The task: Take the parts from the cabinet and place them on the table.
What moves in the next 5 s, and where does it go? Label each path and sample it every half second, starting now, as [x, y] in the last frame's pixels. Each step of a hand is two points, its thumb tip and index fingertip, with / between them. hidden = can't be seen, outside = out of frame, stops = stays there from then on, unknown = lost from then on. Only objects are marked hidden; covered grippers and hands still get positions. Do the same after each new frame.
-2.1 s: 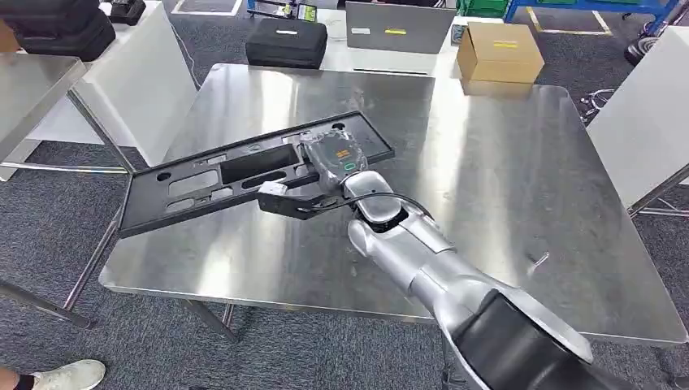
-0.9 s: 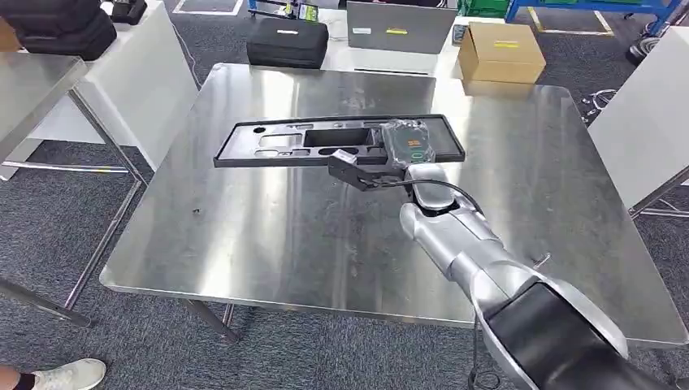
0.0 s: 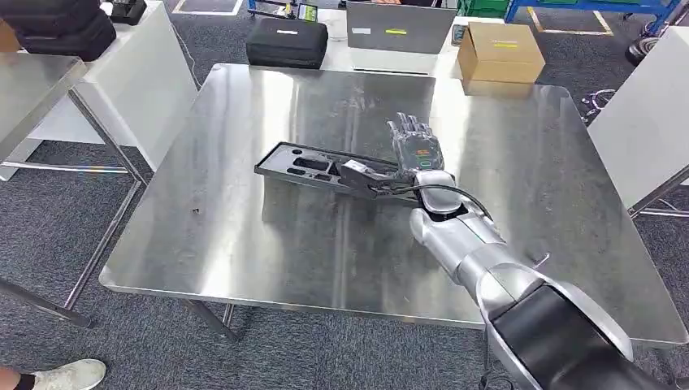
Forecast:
black plastic license plate holder: [357, 178] [357, 178] [357, 178] [357, 178] [357, 178] [357, 178] [361, 176] [340, 161] [360, 141] [347, 124] [362, 104]
five-fingered robot hand: [364, 164]/[389, 122] [361, 157]/[385, 115] [385, 133]/[356, 92] [415, 114]/[355, 94] [466, 257]/[365, 205] [480, 303]/[376, 241] [490, 322]/[382, 259] [487, 319]/[379, 260] [487, 322]/[380, 260] [483, 321]/[376, 260] [482, 325]/[375, 263]

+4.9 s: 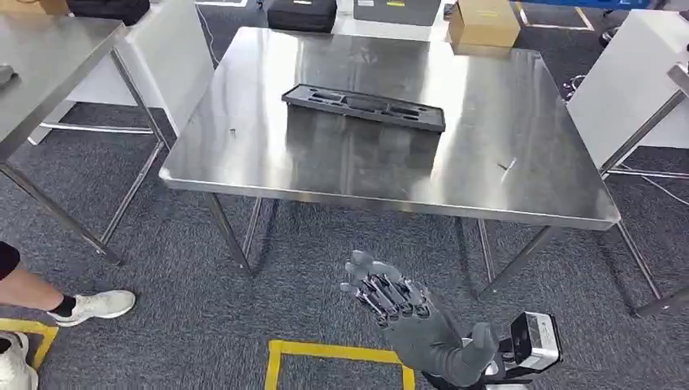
black plastic license plate holder: [364, 108] [353, 87] [365, 68] [363, 54] [367, 39] [371, 26] [375, 12] [402, 9] [436, 8] [469, 6] [537, 15]
five-fingered robot hand: [482, 324]/[376, 263] [480, 327]/[373, 265] [454, 325]/[359, 268] [382, 314]/[336, 284] [375, 324]/[337, 298] outside outside outside outside outside outside

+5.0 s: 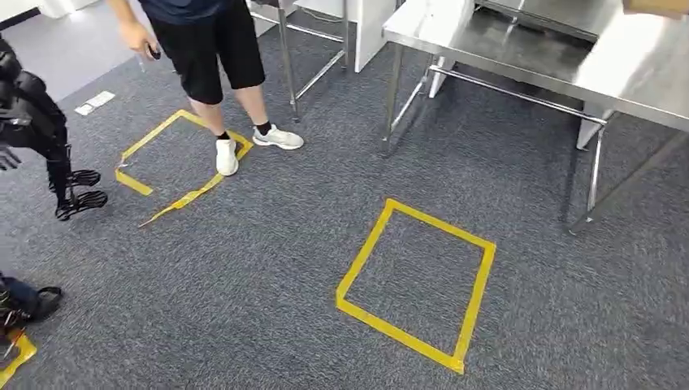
black plastic license plate holder: [537, 15] [621, 32] [668, 43] hidden hidden hidden hidden hidden hidden hidden hidden

